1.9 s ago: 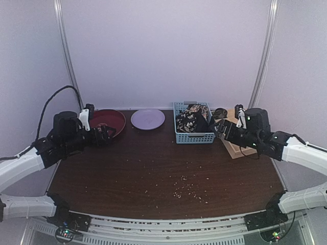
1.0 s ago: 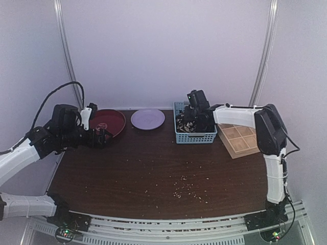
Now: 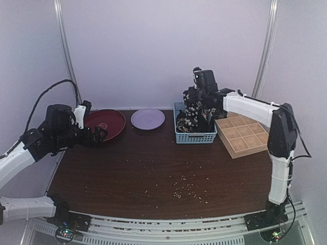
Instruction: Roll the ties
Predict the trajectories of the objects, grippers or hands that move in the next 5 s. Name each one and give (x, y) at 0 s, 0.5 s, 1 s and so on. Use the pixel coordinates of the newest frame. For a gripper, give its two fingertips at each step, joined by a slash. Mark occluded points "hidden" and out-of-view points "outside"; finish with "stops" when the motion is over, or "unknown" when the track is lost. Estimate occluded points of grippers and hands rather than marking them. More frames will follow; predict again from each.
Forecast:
black tie with white floral print: (191, 111) (206, 92) (202, 82) (183, 86) (157, 89) (159, 101) (202, 148) (225, 177) (221, 180) (221, 180) (216, 179)
robot's left gripper: (88, 129)/(107, 133) (88, 128)/(106, 131) (96, 123)/(107, 127) (103, 117)/(111, 123) (102, 114)/(107, 121) (107, 116)/(110, 125) (111, 124)/(116, 130) (131, 158)/(137, 162) (145, 197)/(151, 197) (157, 202)/(163, 201) (155, 194)/(155, 194)
robot's right gripper: (197, 90)/(198, 90) (212, 48)/(213, 48) (215, 29)/(215, 29) (191, 39)/(191, 39) (147, 50)/(147, 50) (168, 24)/(167, 24) (229, 82)/(230, 82) (255, 118)/(255, 118) (245, 128)/(246, 128) (246, 128)/(247, 128) (243, 133)/(244, 133)

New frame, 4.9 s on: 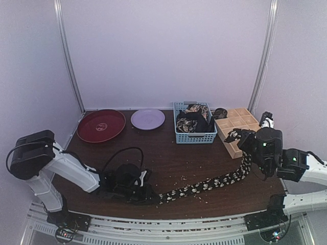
black tie with white floral print: (220, 179) (199, 177) (185, 176) (183, 176) (182, 176) (182, 176) (184, 176) stops
robot's left gripper: (159, 199)/(159, 199) (127, 182)/(128, 182) (110, 183)/(110, 183) (107, 183)/(107, 183) (100, 174)/(112, 172) (110, 179)/(114, 179) (112, 175)/(112, 175) (109, 173)/(111, 172) (100, 167)/(106, 166) (102, 172)/(106, 171) (103, 173)/(107, 172)
robot's right gripper: (244, 131)/(245, 131) (237, 148)/(237, 149) (245, 155)/(250, 162) (229, 155)/(234, 158) (232, 161)/(232, 161) (239, 167)/(239, 167) (243, 170)/(243, 170) (246, 171)/(246, 171) (229, 157)/(233, 160) (194, 155)/(194, 155) (143, 165)/(144, 165)

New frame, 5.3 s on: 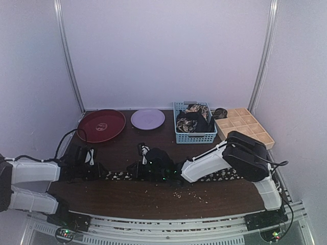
black tie with white floral print: (186, 176) (186, 176) (187, 175) (187, 175) (186, 175) (186, 175) (188, 175) (189, 175) (191, 175) stops
robot's left gripper: (104, 174)/(108, 172) (108, 174)/(109, 174) (111, 169)/(112, 169) (110, 169)/(111, 169) (105, 172)/(108, 171) (101, 172)/(101, 172) (109, 171)/(110, 170) (115, 170)/(116, 170) (118, 169)/(118, 169) (123, 172)/(124, 172) (126, 172)/(127, 171)
robot's right gripper: (128, 168)/(129, 168) (120, 176)/(121, 176) (120, 176)/(120, 176) (120, 176)/(120, 176) (123, 172)/(124, 172) (123, 171)/(123, 172) (123, 171)/(123, 172) (124, 172)/(125, 172) (131, 166)/(133, 167) (131, 166)/(137, 167) (132, 166)/(139, 167)

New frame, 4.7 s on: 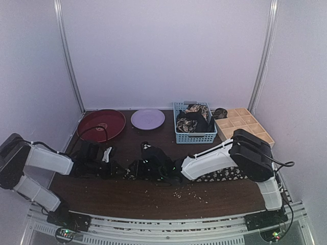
robot's right gripper: (130, 166)/(137, 167) (133, 168)/(139, 169) (133, 171)/(135, 171) (134, 171)/(136, 172) (135, 171)/(137, 172) (135, 171)/(138, 172) (136, 170)/(140, 170) (136, 173)/(139, 173) stops

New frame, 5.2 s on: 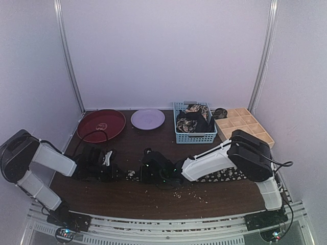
black tie with white floral print: (196, 176) (197, 176) (198, 176) (199, 176) (200, 176) (201, 176) (203, 176) (205, 175) stops
robot's left gripper: (126, 176)/(126, 176) (129, 177)/(129, 177) (130, 177)/(130, 177) (133, 173)/(133, 173) (134, 172)/(135, 172) (136, 171)/(136, 171) (138, 172)/(138, 172) (142, 172)/(142, 172) (145, 175)/(145, 175) (146, 174)/(146, 174) (141, 172)/(141, 172)
robot's right gripper: (138, 173)/(142, 173) (141, 172)/(143, 172) (142, 172)/(143, 172) (142, 173)/(144, 173) (142, 175)/(144, 175) (142, 174)/(145, 174) (146, 173)/(148, 174) (155, 171)/(157, 171) (153, 168)/(158, 169) (152, 172)/(157, 173) (153, 174)/(156, 174)

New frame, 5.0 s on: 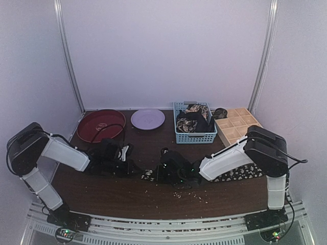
black tie with white floral print: (206, 175) (197, 176) (196, 177) (197, 177) (199, 177) (200, 177) (201, 177) (202, 177) stops
robot's left gripper: (141, 172)/(141, 172) (125, 173)/(125, 173) (128, 176)/(128, 176) (131, 177)/(131, 177) (133, 180)/(133, 180) (135, 181)/(135, 181) (138, 177)/(138, 177) (141, 175)/(142, 175) (145, 174)/(145, 174) (150, 175)/(150, 175) (152, 177)/(152, 177)
robot's right gripper: (153, 174)/(156, 174) (143, 175)/(145, 175) (141, 175)/(145, 176) (144, 176)/(147, 176) (145, 176)/(149, 176) (147, 176)/(149, 176) (146, 176)/(150, 176) (150, 176)/(152, 177) (156, 176)/(159, 176) (164, 170)/(168, 171) (159, 169)/(166, 171)

